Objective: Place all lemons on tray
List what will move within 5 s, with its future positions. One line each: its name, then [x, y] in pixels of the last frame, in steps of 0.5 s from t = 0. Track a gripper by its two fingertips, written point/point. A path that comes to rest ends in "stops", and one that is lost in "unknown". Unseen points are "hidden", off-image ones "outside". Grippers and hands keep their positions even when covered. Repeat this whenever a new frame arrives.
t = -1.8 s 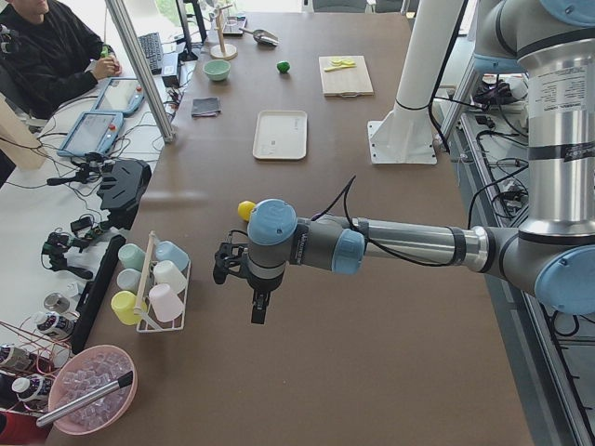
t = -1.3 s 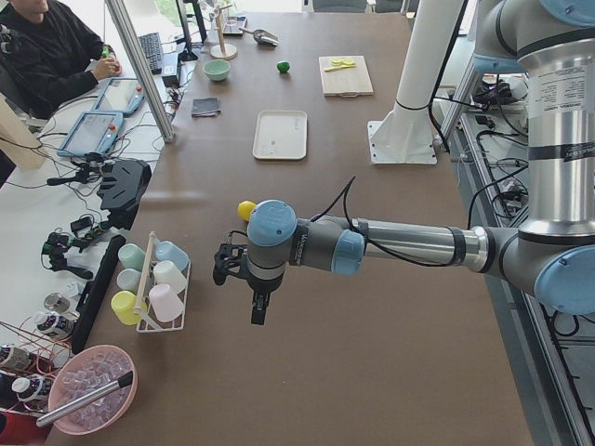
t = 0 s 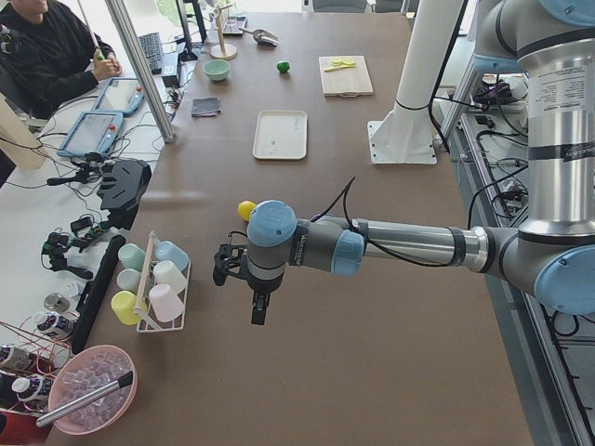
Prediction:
robot's left gripper: [259, 319]/[264, 285] [259, 319]/[264, 285] [259, 319]/[264, 285] [256, 313]/[262, 280] [240, 293]/[251, 261] [231, 270]/[243, 240] [234, 244]/[243, 215] [232, 222]/[239, 196] [233, 214]/[239, 189] [237, 210]/[243, 186] [238, 208]/[244, 185]
robot's right gripper: [306, 7]/outside [306, 7]/outside [306, 7]/[306, 0] [306, 7]/[305, 0] [300, 4]/outside [291, 8]/[292, 2] [284, 20]/[283, 13] [280, 34]/[282, 27] [279, 53]/[282, 45] [279, 66]/[282, 57] [282, 72]/[285, 62]

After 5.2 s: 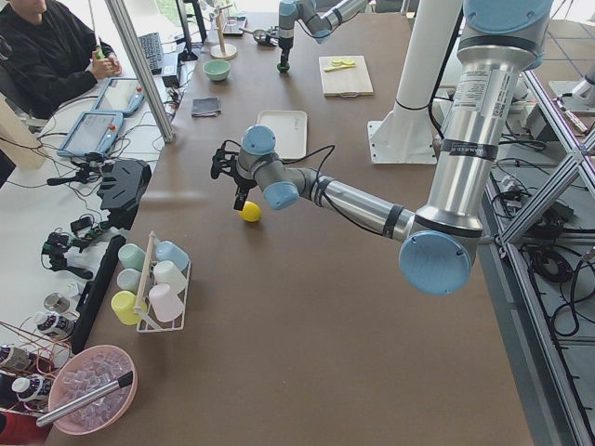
yellow lemon: [249, 212] [249, 212] [249, 212] [249, 212] [249, 212] [249, 211] [250, 203] [250, 196] [257, 177] [265, 157] [272, 139]
green lime: [283, 67] [280, 61] [277, 55] [276, 50] [277, 46] [278, 43] [278, 43] [278, 43] [277, 59] [275, 77] [274, 93]
robot's left gripper: [237, 207]/[243, 184] [237, 208]/[243, 184] [237, 212]/[243, 189] [244, 211]/[252, 191] [246, 218]/[258, 200] [241, 221]/[253, 204] [242, 220]/[254, 203] [243, 205]/[252, 192] [247, 167]/[253, 152] [259, 149]/[262, 135] [268, 146]/[270, 133]
robot's right gripper: [283, 73]/[286, 63] [282, 75]/[283, 69] [277, 65]/[279, 60] [276, 58]/[278, 54] [278, 54]/[280, 50] [279, 51]/[281, 47] [279, 51]/[281, 47] [278, 51]/[280, 47] [279, 64]/[281, 59] [276, 84]/[277, 79] [275, 103]/[277, 98]

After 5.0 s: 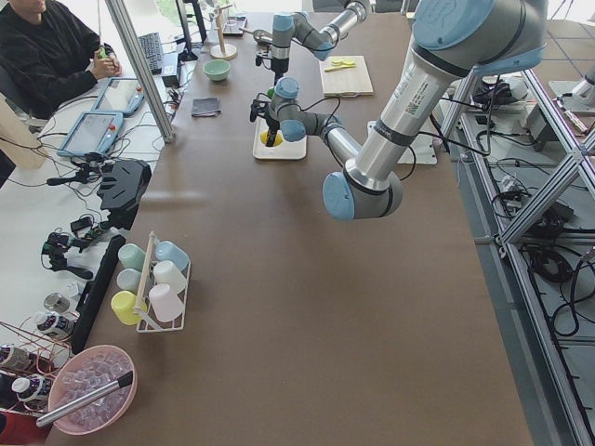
green lime: [274, 93] hidden hidden hidden hidden hidden hidden [277, 118] stops
robot's left gripper: [267, 146]/[270, 133] [272, 147]/[274, 134] [273, 148]/[276, 134] [272, 148]/[276, 131] [268, 148]/[273, 131] [245, 163]/[254, 148] [234, 180]/[246, 164] [235, 221]/[249, 203] [224, 266]/[240, 243] [224, 291]/[239, 262] [228, 302]/[239, 270]
robot's right gripper: [276, 102]/[277, 96] [274, 114]/[275, 108] [276, 122]/[277, 115] [277, 124]/[279, 118] [270, 119]/[273, 109] [263, 93]/[265, 85] [266, 65]/[267, 58] [281, 45]/[281, 37] [296, 28]/[294, 22] [306, 19]/[304, 13] [307, 13]/[307, 7]

